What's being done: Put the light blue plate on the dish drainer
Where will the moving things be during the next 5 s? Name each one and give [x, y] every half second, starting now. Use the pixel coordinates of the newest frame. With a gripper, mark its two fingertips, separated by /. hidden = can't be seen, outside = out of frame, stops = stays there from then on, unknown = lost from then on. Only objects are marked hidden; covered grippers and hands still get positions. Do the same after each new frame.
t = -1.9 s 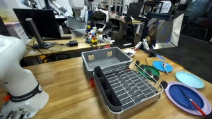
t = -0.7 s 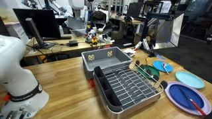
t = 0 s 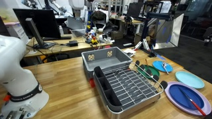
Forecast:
black robot gripper: outside [191, 54]/[207, 57] [185, 60]/[200, 64] [181, 63]/[196, 66] [178, 66]/[192, 69] [173, 74]/[186, 76] [173, 74]/[185, 76] [172, 74]/[184, 76] [171, 75]/[183, 76] [170, 75]/[182, 77] [171, 76]/[181, 77]

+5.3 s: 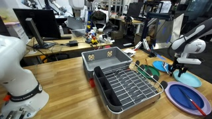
light blue plate: [187, 79] [188, 78] [190, 78] [192, 79] [192, 77] [190, 74] [188, 71] [184, 66] [177, 60] [171, 59] [164, 57]
black robot gripper: [171, 76]/[179, 77] [174, 76]/[177, 76] [176, 76]/[177, 76] [178, 75]/[180, 75] [180, 71]/[182, 70] [181, 66]/[183, 66] [181, 62]/[184, 62] [179, 57]/[181, 58] [173, 53]/[175, 54] [168, 51]/[169, 52] [162, 48]/[164, 49]

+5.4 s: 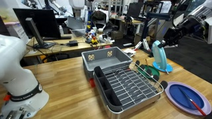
light blue plate: [159, 55] [153, 55] [147, 54] [141, 53] [138, 54] [135, 54] [130, 53] [126, 55] [125, 59] [124, 62] [123, 61]
black robot gripper: [158, 46]/[160, 47] [152, 42]/[154, 44] [146, 39]/[148, 41] [141, 36]/[142, 38] [139, 37]/[140, 38] [137, 38]/[138, 39] [134, 38]/[135, 39] [131, 42]/[132, 43] [130, 46]/[130, 48] [128, 49]/[129, 50] [128, 48]/[128, 50]

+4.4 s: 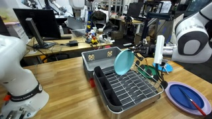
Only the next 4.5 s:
light blue plate: [124, 62] [123, 61] [123, 62] [123, 63] [123, 63] [123, 66] [124, 67] [124, 68] [125, 70] [125, 70]
black robot gripper: [129, 49]/[129, 50] [128, 48]/[128, 50] [127, 49]/[128, 51] [128, 50]/[128, 52] [127, 51]/[128, 52] [127, 53]/[127, 54] [129, 55]/[129, 56] [130, 57]/[130, 58] [132, 56]/[131, 62] [132, 49]/[132, 62]

